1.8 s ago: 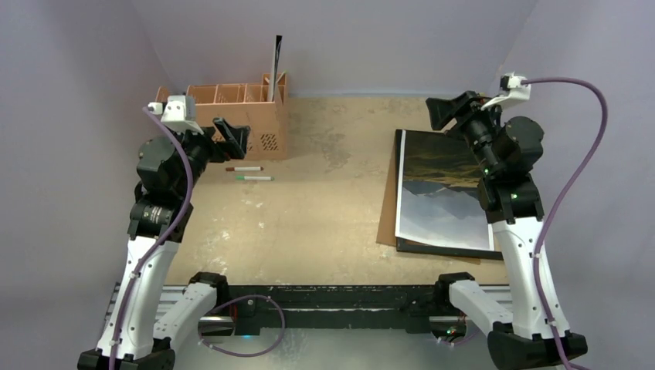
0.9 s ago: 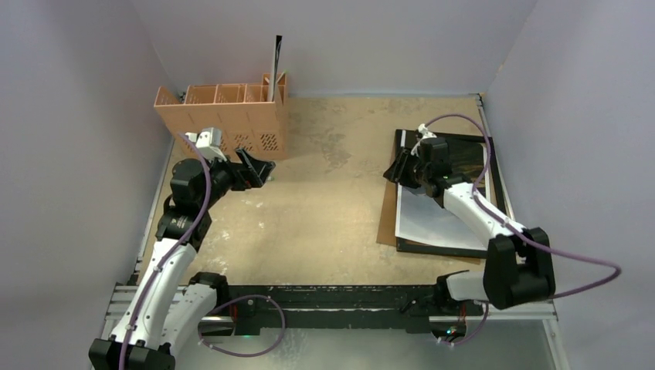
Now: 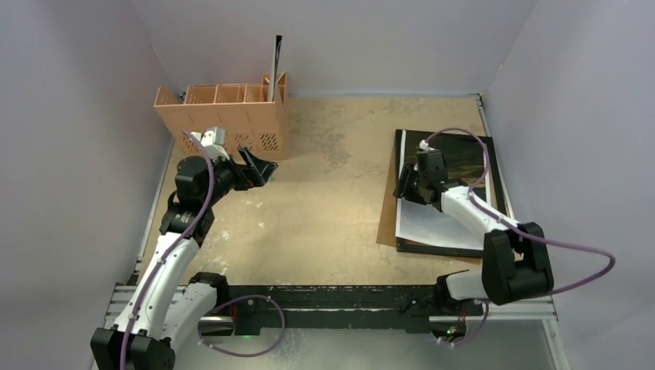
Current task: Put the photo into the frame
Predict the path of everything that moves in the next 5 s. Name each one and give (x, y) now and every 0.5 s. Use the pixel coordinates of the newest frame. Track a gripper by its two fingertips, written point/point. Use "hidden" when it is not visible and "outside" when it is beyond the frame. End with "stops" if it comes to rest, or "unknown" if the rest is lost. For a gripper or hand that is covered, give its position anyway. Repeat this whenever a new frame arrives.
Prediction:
robot's left gripper: (254, 167)/(276, 164) (250, 170)/(271, 163) (247, 173)/(269, 166) (247, 173)/(269, 167) (245, 178)/(267, 170) (244, 180)/(267, 172) (246, 183)/(269, 174) (247, 184)/(269, 175) stops
robot's right gripper: (394, 193)/(407, 196) (382, 194)/(394, 197) (379, 192)/(391, 195) (384, 192)/(398, 195) (394, 194)/(408, 197) (376, 201)/(389, 203) (394, 209)/(409, 212) (400, 208)/(415, 210) (400, 208)/(414, 210) (403, 205)/(408, 206) (408, 176)/(413, 177)

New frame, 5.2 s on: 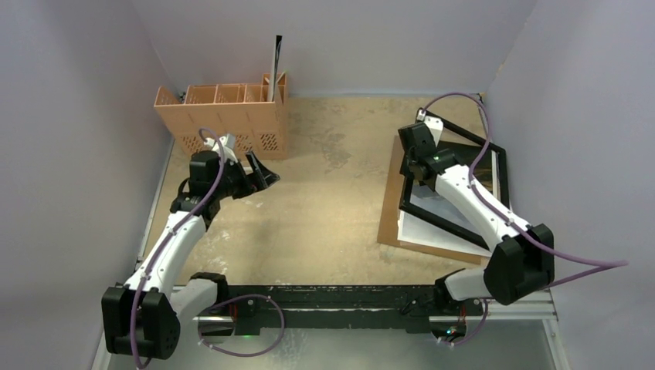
picture frame: (456, 182) (451, 180) (446, 179) (445, 178) (446, 178) (447, 179) (452, 173) (466, 157) (441, 132) (405, 131) (392, 133)
robot's left gripper: (258, 184)/(278, 177) (323, 190)/(339, 189) (368, 205)/(383, 204) (392, 207)/(401, 205) (394, 212)/(398, 211) (395, 215)/(399, 213) (397, 214)/(401, 213) (400, 209)/(410, 212) (361, 171)/(377, 184) (314, 170)/(341, 170) (326, 159)/(352, 158)
robot's right gripper: (410, 168)/(415, 169) (405, 163)/(410, 165) (396, 171)/(401, 173) (394, 173)/(398, 175) (393, 167)/(405, 173) (399, 146)/(408, 150) (411, 144)/(416, 146) (425, 117)/(429, 119) (404, 96)/(408, 97) (377, 105)/(379, 106) (377, 110)/(377, 111)

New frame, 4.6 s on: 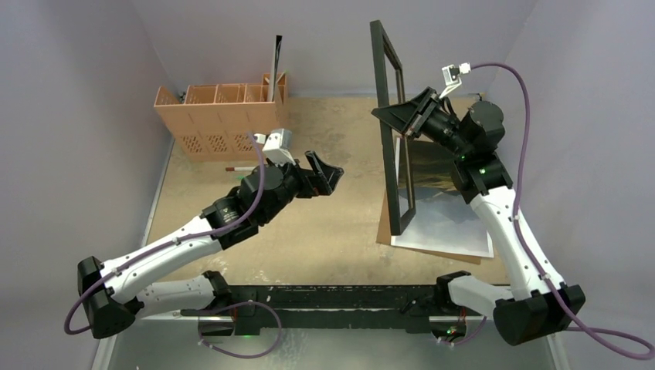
picture frame: (394, 134) (391, 133) (388, 132) (383, 134) (372, 138) (363, 155) (354, 174) (345, 184) (338, 189) (336, 192) (332, 195)
robot's left gripper: (314, 170)/(342, 169) (337, 160)/(361, 161) (365, 156)/(384, 161) (379, 158)/(388, 159) (350, 158)/(355, 159) (325, 171)/(332, 171) (297, 186)/(305, 186) (290, 190)/(297, 191) (286, 194)/(293, 194) (283, 196)/(290, 196) (278, 200)/(285, 200)
robot's right gripper: (375, 109)/(377, 110) (377, 109)/(377, 110) (381, 107)/(380, 108) (381, 111)/(379, 112) (382, 110)/(382, 111) (390, 117)/(399, 121) (385, 167)/(396, 171) (382, 191)/(390, 197) (387, 189)/(396, 195) (396, 188)/(399, 190) (396, 183)/(396, 183)

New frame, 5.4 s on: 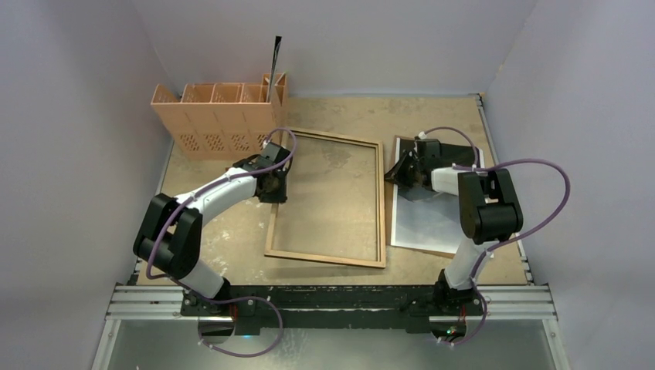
landscape photo: (438, 195) (445, 198) (452, 201) (458, 204) (464, 207) stops
brown backing board: (435, 195) (440, 198) (445, 201) (451, 205) (457, 209) stops
clear plastic sheet: (438, 195) (444, 197) (449, 200) (454, 203) (458, 205) stops
robot's left gripper: (275, 201)/(282, 201) (275, 201)/(282, 201) (278, 200)/(285, 200) (287, 202)/(294, 202) (277, 199)/(291, 199) (275, 186)/(299, 184) (280, 187)/(304, 185) stops
robot's right gripper: (383, 177)/(384, 178) (386, 177)/(388, 178) (399, 179)/(402, 181) (405, 185)/(411, 188) (412, 168)/(419, 171) (401, 161)/(414, 163) (407, 162)/(420, 162) (411, 163)/(423, 161) (411, 161)/(420, 157) stops

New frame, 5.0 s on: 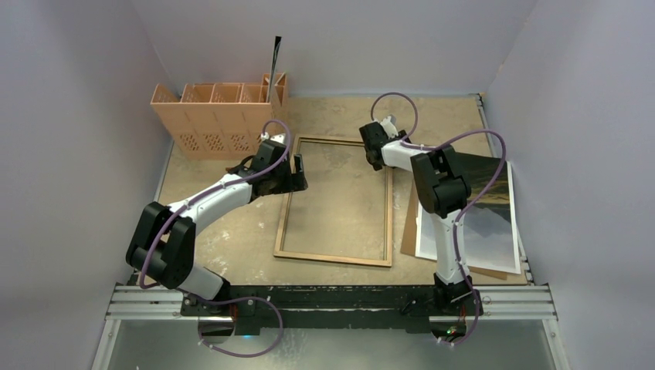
landscape photo: (468, 211) (468, 211) (469, 212) (470, 212) (468, 211) (466, 209) (463, 205) (458, 197) stops
clear plastic sheet: (461, 207) (461, 207) (461, 207) (462, 207) (460, 207) (458, 205) (453, 201) (447, 192) (445, 185) (445, 180) (445, 179)
robot's left gripper: (283, 188)/(306, 185) (283, 188)/(307, 185) (285, 188)/(308, 185) (286, 189)/(309, 185) (286, 189)/(309, 186) (287, 190)/(310, 187) (299, 189)/(321, 187) (323, 194)/(343, 194) (354, 183)/(372, 184) (384, 175)/(402, 177) (402, 176)/(415, 174)
robot's right gripper: (410, 159)/(420, 155) (414, 158)/(423, 155) (419, 159)/(426, 157) (420, 159)/(424, 158) (421, 154)/(425, 153) (421, 152)/(421, 152) (423, 141)/(423, 141) (420, 136)/(420, 136) (423, 119)/(423, 119) (422, 116)/(422, 116) (420, 115)/(420, 115)

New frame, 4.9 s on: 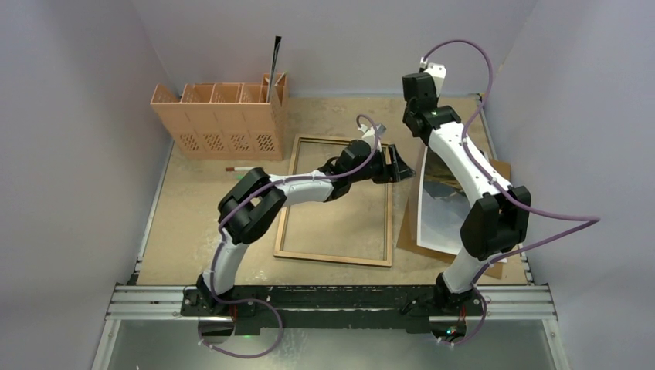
landscape photo: (458, 193) (461, 196) (464, 199) (466, 203) (465, 205) stops
clear plastic sheet: (445, 179) (431, 170) (414, 159) (398, 148) (379, 129) (361, 109) (349, 95) (351, 90) (345, 92) (344, 98) (343, 112)
robot's left gripper: (400, 175)/(415, 174) (414, 180)/(416, 179) (405, 174)/(406, 174) (376, 155)/(378, 155) (337, 116)/(339, 116) (318, 83)/(319, 84) (306, 82)/(308, 83) (300, 87)/(302, 88) (288, 87)/(290, 87) (283, 94)/(285, 95) (247, 120)/(282, 123)
robot's right gripper: (420, 115)/(420, 115) (419, 115)/(419, 115) (411, 112)/(430, 118) (405, 114)/(426, 123) (399, 110)/(418, 121) (397, 94)/(410, 98) (394, 83)/(399, 77) (402, 88)/(398, 77) (401, 90)/(396, 86) (399, 91)/(399, 91) (396, 109)/(396, 109)

